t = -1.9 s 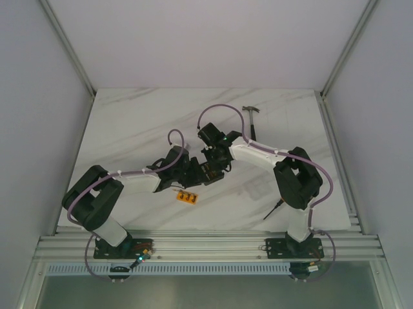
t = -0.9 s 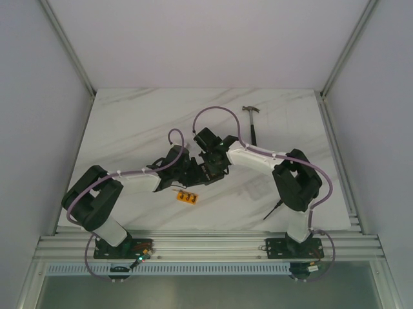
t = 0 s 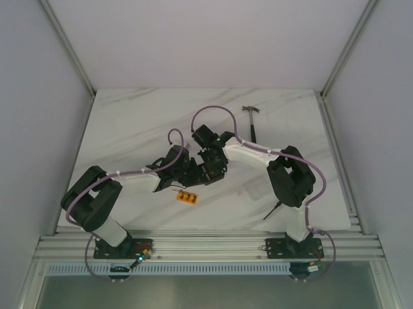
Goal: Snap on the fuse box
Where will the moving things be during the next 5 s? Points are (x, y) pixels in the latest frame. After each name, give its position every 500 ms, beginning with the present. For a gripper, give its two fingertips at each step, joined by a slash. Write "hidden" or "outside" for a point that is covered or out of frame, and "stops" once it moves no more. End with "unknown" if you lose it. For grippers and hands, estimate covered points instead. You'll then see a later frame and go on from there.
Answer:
left gripper: (206, 182)/(200, 167) (205, 180)/(201, 170) (205, 179)/(201, 170) (205, 179)/(201, 171) (205, 179)/(201, 171) (192, 173)/(195, 169) (166, 180)/(172, 178) (163, 180)/(169, 178) (168, 180)/(174, 178) stops
right gripper: (210, 171)/(214, 172) (212, 171)/(216, 172) (211, 171)/(216, 172) (211, 171)/(216, 172) (210, 171)/(216, 173) (205, 167)/(213, 175) (204, 165)/(212, 180) stops

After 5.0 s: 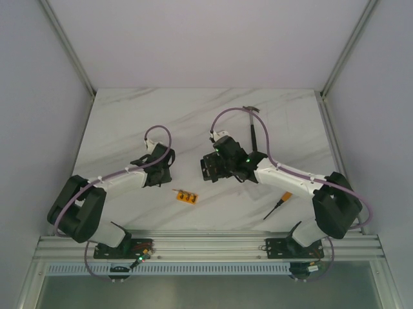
left gripper: (168, 182)/(172, 180) (176, 183)/(180, 180) (195, 188)/(199, 186) (201, 188)/(205, 185) (178, 185)/(189, 177) (165, 184)/(181, 174) (166, 185)/(181, 174) (166, 185)/(182, 175) (167, 186)/(182, 177) stops
right gripper: (205, 165)/(214, 182) (205, 165)/(214, 182) (207, 166)/(215, 185) (210, 171)/(216, 189) (199, 178)/(211, 197) (191, 182)/(207, 199) (192, 182)/(207, 199) (192, 183)/(208, 200) (193, 183)/(209, 198) (195, 185)/(206, 195) (192, 182)/(208, 196)

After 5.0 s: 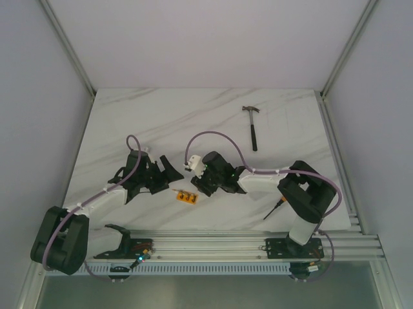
small orange blade fuse: (199, 191) hidden hidden hidden hidden hidden (173, 187) (173, 187) (177, 186) (194, 180) hidden
left gripper: (169, 187)/(185, 178) (168, 186)/(183, 176) (168, 186)/(183, 176) (168, 186)/(183, 176) (168, 186)/(183, 176) (168, 185)/(183, 176) (168, 183)/(181, 175) (170, 184)/(176, 181) (173, 188)/(177, 185) (192, 184)/(194, 181) (184, 181)/(188, 179)
right gripper: (192, 182)/(208, 196) (189, 183)/(206, 196) (190, 183)/(206, 198) (189, 183)/(206, 199) (190, 183)/(206, 198) (191, 182)/(207, 198) (192, 181)/(208, 198) (191, 180)/(207, 198) (195, 180)/(210, 199) (201, 178)/(214, 196) (192, 171)/(204, 192)

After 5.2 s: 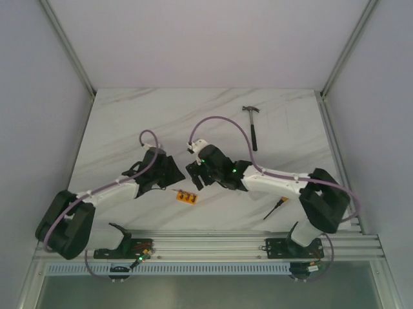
left gripper: (180, 180)/(185, 178) (166, 182)/(177, 176) (156, 183)/(170, 174) (156, 183)/(171, 174) (157, 183)/(172, 174) (169, 185)/(183, 175) (184, 185)/(195, 175) (193, 181)/(201, 172) (198, 174)/(202, 170) (199, 172)/(202, 169) (203, 172)/(205, 169)
right gripper: (187, 168)/(199, 190) (181, 166)/(195, 186) (178, 166)/(192, 183) (185, 175)/(195, 182) (191, 181)/(196, 180) (199, 175)/(204, 176) (202, 170)/(206, 173) (201, 169)/(205, 172) (200, 168)/(204, 171) (199, 167)/(203, 172) (204, 166)/(209, 172)

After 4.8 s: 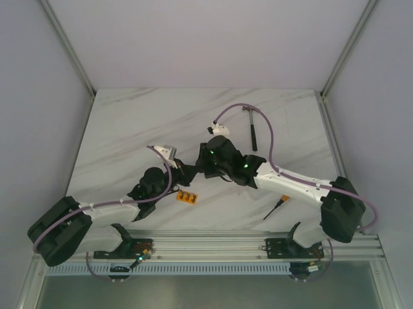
small orange blade fuse: hidden (212, 169) (212, 172) (213, 177) (214, 178) (214, 171) hidden hidden hidden hidden hidden
left gripper: (199, 171)/(201, 169) (207, 173)/(208, 170) (211, 176)/(211, 173) (212, 180)/(212, 178) (213, 181)/(213, 178) (209, 174)/(208, 167) (205, 171)/(204, 161) stops
right gripper: (198, 167)/(203, 172) (209, 166)/(215, 172) (213, 169)/(218, 175) (214, 174)/(216, 179) (214, 176)/(214, 180) (214, 168)/(216, 171) (217, 161)/(219, 165) (215, 162)/(218, 165) stops

